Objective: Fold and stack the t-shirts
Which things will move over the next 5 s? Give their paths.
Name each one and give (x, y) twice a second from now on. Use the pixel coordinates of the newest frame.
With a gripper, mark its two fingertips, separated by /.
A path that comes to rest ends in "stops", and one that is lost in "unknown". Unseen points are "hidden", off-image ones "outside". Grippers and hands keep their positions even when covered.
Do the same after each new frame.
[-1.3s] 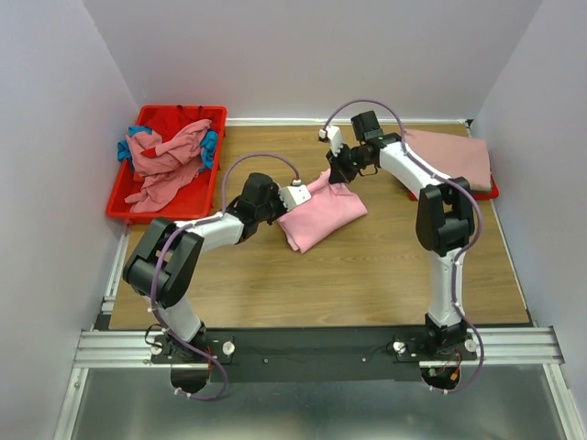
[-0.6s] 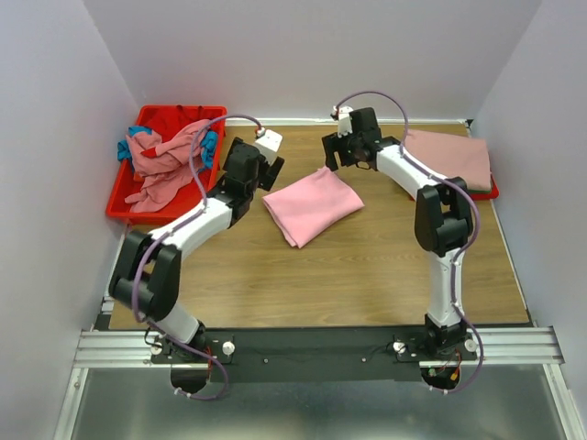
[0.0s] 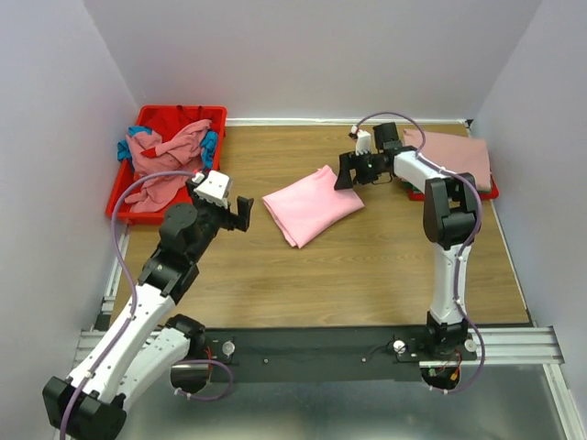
folded light pink t-shirt: (313, 205) (307, 208) (302, 217) (332, 193) (364, 173) (392, 148) (402, 142) (419, 132) (429, 135) (436, 141) (439, 145)
robot's right gripper: (335, 188)/(352, 183) (326, 194)/(336, 192) (324, 204)/(324, 204) (350, 170)/(350, 170) (380, 149)/(380, 149) (399, 130)/(399, 130) (413, 122)/(413, 122) (433, 111)/(433, 111) (444, 110)/(444, 110) (454, 121)/(454, 121) (472, 130)/(472, 130)

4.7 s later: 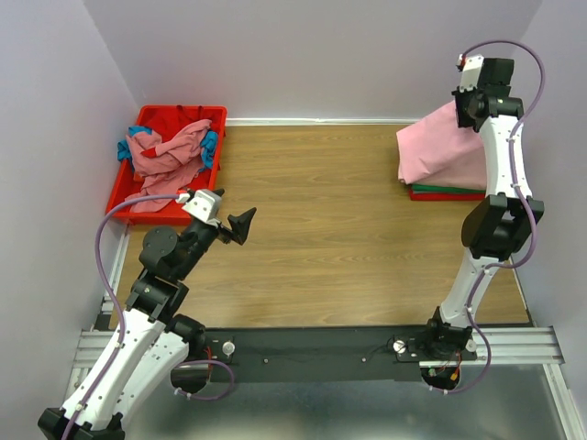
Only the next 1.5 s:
folded light pink t-shirt: (438, 141) (440, 147) (441, 152) (441, 154)
robot's right gripper: (463, 119)/(463, 119) (475, 135)/(475, 135) (472, 147)/(495, 140) (435, 142)/(466, 132)

